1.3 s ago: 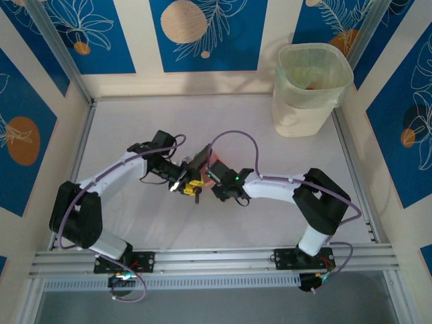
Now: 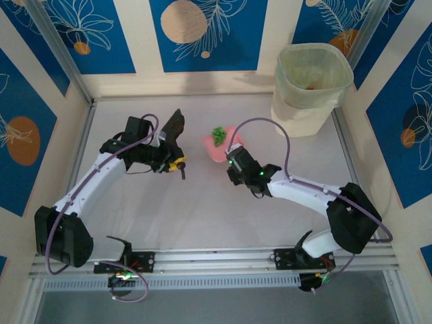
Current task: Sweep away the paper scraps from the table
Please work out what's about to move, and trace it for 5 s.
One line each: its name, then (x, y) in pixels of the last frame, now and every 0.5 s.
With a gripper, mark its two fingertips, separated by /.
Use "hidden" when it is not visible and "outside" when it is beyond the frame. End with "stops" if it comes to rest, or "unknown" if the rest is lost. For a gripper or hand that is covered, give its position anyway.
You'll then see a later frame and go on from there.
black hand brush: (175, 138) (175, 138) (175, 134) (172, 136) (168, 138) (171, 145) (176, 153) (181, 161) stops
pink dustpan: (223, 146) (246, 94) (296, 58) (298, 49) (299, 39) (279, 69) (252, 108) (226, 148) stops
green crumpled paper scrap: (219, 136) (247, 98) (303, 67) (307, 77) (310, 86) stops
robot's left gripper: (182, 163)/(185, 158) (183, 163)/(186, 159) (183, 159)/(186, 154) (175, 157)/(179, 153) (167, 165)/(172, 162) (173, 170)/(179, 169) (176, 180)/(182, 179) (170, 182)/(185, 181) (159, 164)/(183, 160) (105, 157)/(127, 143) (102, 177)/(126, 169)
robot's right gripper: (235, 168)/(240, 166) (253, 118)/(259, 117) (290, 84)/(295, 87) (310, 70)/(310, 76) (310, 56)/(310, 62) (241, 120)/(246, 120) (234, 160)/(239, 159) (228, 165)/(235, 164) (227, 158)/(250, 156) (283, 141)/(307, 149) (282, 161)/(305, 163)

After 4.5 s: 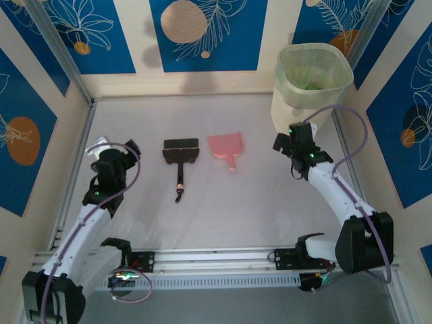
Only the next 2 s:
robot's left gripper: (106, 156)/(128, 143) (102, 177)/(126, 169) (121, 157)/(144, 155) (129, 154)/(152, 156) (130, 154)/(153, 156)
robot's right gripper: (282, 140)/(307, 148) (282, 162)/(305, 163) (272, 147)/(293, 147) (271, 154)/(293, 153) (272, 152)/(294, 151)

